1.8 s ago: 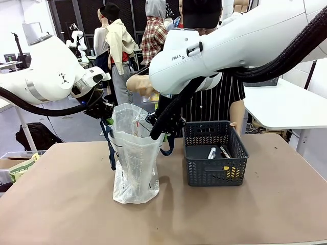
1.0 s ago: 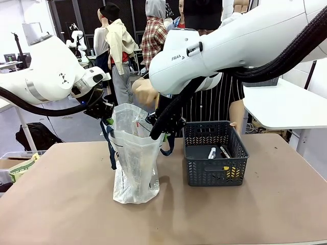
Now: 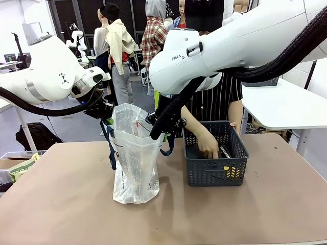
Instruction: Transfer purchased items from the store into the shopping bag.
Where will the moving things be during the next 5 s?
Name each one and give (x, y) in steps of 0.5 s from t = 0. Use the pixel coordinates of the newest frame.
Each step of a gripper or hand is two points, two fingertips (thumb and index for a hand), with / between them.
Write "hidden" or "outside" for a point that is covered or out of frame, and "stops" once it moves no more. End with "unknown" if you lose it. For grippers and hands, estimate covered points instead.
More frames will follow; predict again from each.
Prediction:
white and blue marker: (212, 154) hidden (209, 148) hidden (152, 97) hidden (143, 176) (144, 179) stops
black and white pen: (225, 153) hidden hidden (193, 103) hidden hidden hidden hidden hidden hidden hidden
small yellow item: (231, 172) (231, 172) (231, 172) (231, 172) (231, 172) (231, 172) (231, 172) (231, 172) (231, 172) hidden (171, 114)
hand on the left: (217, 154)/(215, 159) (230, 151)/(226, 158) (224, 154)/(221, 159) (200, 116)/(196, 119) (163, 95)/(156, 101) (148, 119)/(136, 124) (160, 113)/(150, 124) (208, 126)/(202, 131) (236, 157)/(231, 165) (222, 141)/(215, 149) (178, 111)/(170, 117)

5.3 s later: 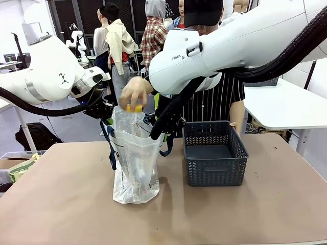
translucent white shopping bag with blue handles: (136, 154) (136, 154) (134, 155) (133, 156) (133, 159) (133, 162) stops
dark gray plastic basket: (215, 154) (215, 154) (215, 154) (211, 146) (213, 127) (232, 112) (252, 104) (273, 97) (284, 95) (288, 97) (291, 99)
small yellow item: (134, 108) (131, 163) (131, 167) (132, 169) (131, 170) (130, 170) (129, 170) stops
hand on the left: (144, 106)/(132, 111) (138, 113)/(122, 117) (165, 121)/(161, 136) (179, 118)/(181, 139) (180, 102)/(183, 118) (199, 96)/(207, 103) (227, 92)/(238, 98) (255, 88)/(269, 93) (269, 88)/(284, 92) (275, 91)/(289, 96) (278, 93)/(292, 98)
hand on the right: (230, 124)/(238, 137) (230, 124)/(238, 137) (230, 123)/(237, 136) (225, 116)/(232, 128) (215, 101)/(225, 110) (219, 92)/(230, 98) (234, 87)/(243, 93) (248, 82)/(255, 89) (257, 81)/(263, 89) (262, 83)/(267, 91) (265, 85)/(269, 92)
robot's left gripper: (112, 124)/(112, 124) (112, 124)/(112, 124) (116, 123)/(115, 123) (127, 123)/(122, 124) (134, 119)/(127, 122) (138, 117)/(132, 120) (138, 116)/(134, 119) (138, 119)/(134, 122) (139, 120)/(135, 123) (139, 124)/(135, 126) (144, 128)/(140, 130)
robot's right gripper: (163, 141)/(163, 141) (163, 141)/(163, 141) (156, 141)/(156, 141) (145, 140)/(144, 140) (140, 140)/(140, 140) (132, 140)/(131, 140) (130, 139)/(129, 139) (127, 139)/(127, 139) (126, 140)/(126, 140) (125, 141)/(124, 141) (122, 141)/(121, 141)

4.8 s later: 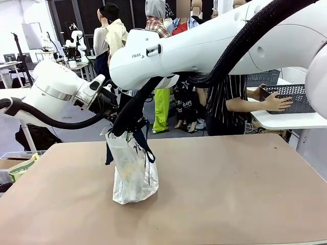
hand on the left: (278, 93)/(292, 98) (278, 93)/(292, 98) (279, 93)/(293, 99) (279, 92)/(293, 99) (280, 94)/(291, 101) (281, 95)/(289, 102) (282, 96)/(288, 103) (283, 94)/(289, 100) (280, 89)/(288, 94) (273, 96)/(277, 101) (265, 102)/(266, 108)
hand on the right: (265, 85)/(269, 92) (265, 85)/(269, 92) (265, 84)/(269, 92) (265, 84)/(269, 92) outside outside outside (259, 77)/(260, 73) (264, 83)/(265, 77) (249, 92)/(252, 89) (234, 100)/(238, 101)
robot's left gripper: (140, 126)/(136, 128) (147, 129)/(143, 132) (146, 130)/(141, 132) (142, 131)/(138, 132) (140, 131)/(139, 131) stops
robot's right gripper: (125, 141)/(124, 140) (120, 141)/(120, 141) (120, 141)/(120, 141) (121, 140)/(121, 140) (121, 140)/(121, 140) (121, 140)/(120, 140) (122, 141)/(117, 140) (129, 139)/(110, 138) (139, 126)/(113, 122) (174, 120)/(147, 115) (216, 116)/(190, 107)

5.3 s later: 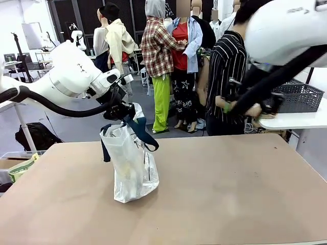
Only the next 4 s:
translucent white shopping bag with blue handles: (130, 156) (113, 151) (95, 146) (73, 141) (44, 136) (38, 145) (39, 151) stops
small yellow item: (126, 173) (116, 174) (105, 176) (99, 177) hidden hidden (15, 180) stops
hand on the left: (261, 106)/(259, 112) (265, 108)/(266, 113) (269, 109)/(272, 115) (271, 110)/(276, 115) stops
robot's left gripper: (138, 126)/(138, 126) (135, 118)/(134, 118) (113, 104)/(113, 104) (76, 90)/(76, 90) (37, 91)/(37, 91) (41, 104)/(36, 105) (51, 84)/(33, 86) (95, 78)/(72, 81) (137, 115)/(119, 116)
robot's right gripper: (256, 122)/(228, 112) (277, 128)/(248, 116) (273, 127)/(244, 115) stops

